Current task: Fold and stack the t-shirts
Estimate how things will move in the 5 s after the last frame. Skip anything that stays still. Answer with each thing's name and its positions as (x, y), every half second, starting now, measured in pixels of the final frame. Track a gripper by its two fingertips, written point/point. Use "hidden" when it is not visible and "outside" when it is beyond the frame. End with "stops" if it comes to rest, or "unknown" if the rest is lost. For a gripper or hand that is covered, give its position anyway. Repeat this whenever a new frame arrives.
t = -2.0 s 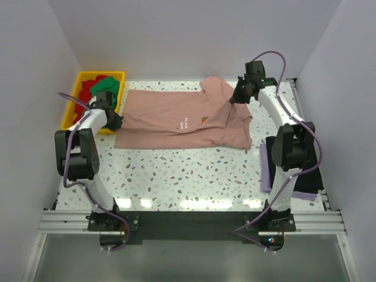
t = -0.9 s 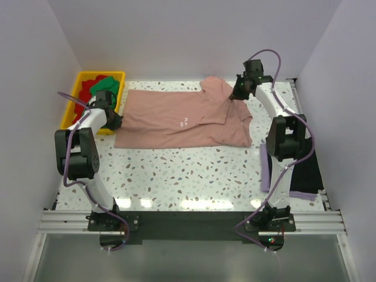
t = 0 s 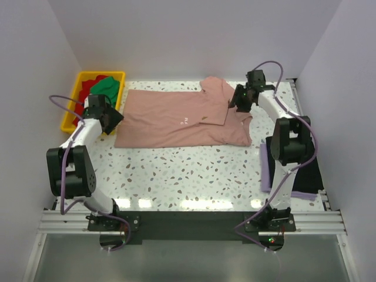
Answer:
robot's left gripper: (115, 128)/(122, 119) (122, 146)/(129, 138) (122, 144)/(130, 136) (122, 144)/(130, 137) (123, 145)/(130, 138) (122, 147)/(131, 138) (118, 152)/(125, 143) (118, 151)/(124, 144) (116, 149)/(120, 144) (116, 146)/(118, 144) (116, 144)/(116, 144)
robot's right gripper: (229, 107)/(236, 110) (218, 122)/(225, 125) (220, 124)/(224, 125) (217, 114)/(217, 114) (207, 101)/(207, 101) (196, 102)/(205, 105) (229, 108)/(238, 113) (237, 144)/(245, 150) (241, 144)/(249, 149) (243, 139)/(247, 142) (255, 139)/(255, 139)

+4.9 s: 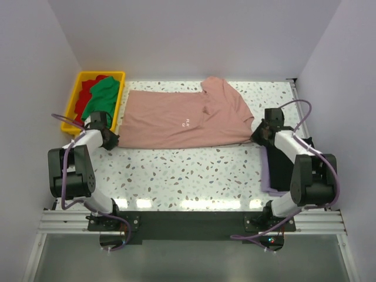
pink t-shirt: (188, 117) (190, 129) (190, 143) stops
robot's left gripper: (116, 144)/(116, 144) (113, 150)/(113, 150) (108, 164)/(116, 155) (122, 145)/(127, 141) (125, 145)/(130, 142) (128, 107)/(134, 103) (133, 112)/(138, 109) (135, 109)/(135, 109) (135, 108)/(135, 108) (133, 110)/(137, 107) (132, 110)/(137, 108)
robot's right gripper: (252, 139)/(252, 139) (259, 150)/(259, 150) (256, 160)/(266, 168) (237, 146)/(246, 151) (229, 142)/(238, 145) (229, 110)/(238, 114) (229, 96)/(237, 100) (227, 96)/(235, 98) (231, 99)/(233, 100) (235, 98)/(235, 98) (235, 97)/(235, 97)

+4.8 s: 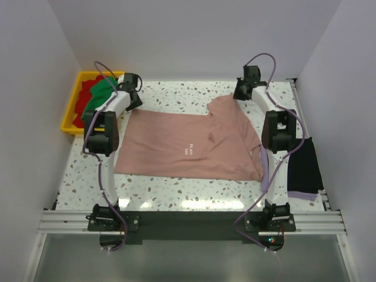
pink t-shirt: (190, 143) (190, 143) (192, 138) (191, 135) (191, 136) (190, 141) (190, 144) stops
robot's left gripper: (131, 108)/(137, 106) (134, 109)/(134, 109) (132, 106)/(132, 106) (130, 102)/(130, 102) (125, 103)/(125, 103) (123, 111)/(123, 111) (122, 122)/(122, 122) (122, 136)/(125, 133) (126, 128)/(132, 123) (141, 133)/(147, 130) (142, 132)/(148, 129)
robot's right gripper: (235, 97)/(235, 97) (235, 97)/(235, 97) (244, 88)/(244, 88) (243, 84)/(243, 84) (246, 95)/(246, 95) (250, 114)/(250, 114) (251, 130)/(251, 130) (247, 141)/(250, 143) (235, 128)/(244, 132) (221, 129)/(230, 131) (222, 135)/(222, 135)

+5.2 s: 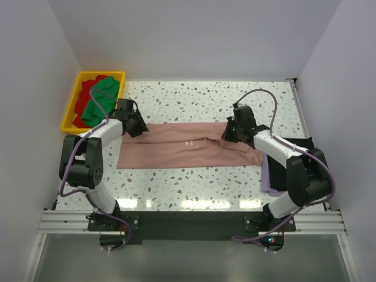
robot's left gripper: (143, 133)/(148, 130) (144, 133)/(149, 130) (155, 130)/(161, 127) (194, 126)/(201, 125) (213, 128)/(219, 129) (219, 138)/(225, 139) (213, 142)/(218, 143) (212, 142)/(216, 143) (214, 142)/(214, 142) (212, 143)/(216, 144) (214, 141)/(218, 142)
robot's right gripper: (222, 137)/(222, 137) (213, 151)/(214, 151) (217, 134)/(224, 135) (235, 138)/(241, 140) (235, 152)/(240, 154) (239, 145)/(245, 147) (243, 146)/(248, 147) (244, 145)/(246, 146) (247, 144)/(247, 144) (247, 152)/(247, 152) (246, 157)/(246, 157)

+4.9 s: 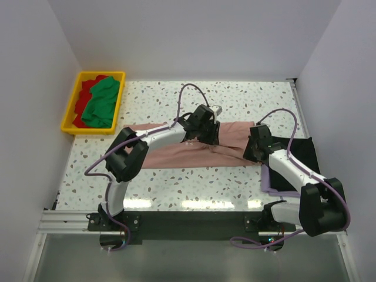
robot's left gripper: (214, 142)/(219, 144) (213, 142)/(216, 143) (216, 144)/(218, 145) (213, 151)/(213, 151) (207, 157)/(209, 157) (208, 149)/(211, 149) (192, 145)/(195, 145) (167, 144)/(170, 144) (162, 149)/(165, 148) (160, 149)/(163, 148) (155, 129)/(157, 128)
robot's right gripper: (246, 156)/(246, 156) (245, 157)/(246, 157) (245, 157)/(246, 157) (245, 156)/(246, 156) (245, 151)/(248, 153) (239, 151)/(242, 152) (240, 155)/(244, 157) (250, 132)/(255, 134) (249, 131)/(249, 131) (253, 124)/(255, 125) (238, 119)/(245, 122)

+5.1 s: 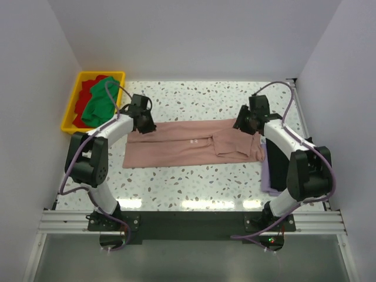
pink t-shirt: (194, 143) (192, 143) (188, 139) (190, 138) (190, 138) (191, 138) (200, 139) stops
robot's left gripper: (153, 130)/(155, 130) (141, 136)/(142, 136) (139, 149)/(140, 149) (163, 170)/(164, 170) (162, 152)/(166, 151) (168, 167)/(169, 167) (185, 174)/(186, 174) (184, 165)/(191, 163) (168, 175)/(175, 174) (163, 186)/(171, 185) (167, 186)/(172, 185)
robot's right gripper: (234, 127)/(242, 130) (228, 148)/(235, 150) (221, 119)/(228, 121) (211, 98)/(221, 99) (213, 92)/(224, 94) (209, 105)/(216, 107) (207, 102)/(214, 103) (205, 101)/(218, 102) (209, 149)/(220, 153) (222, 181)/(231, 185) (217, 195)/(225, 199)

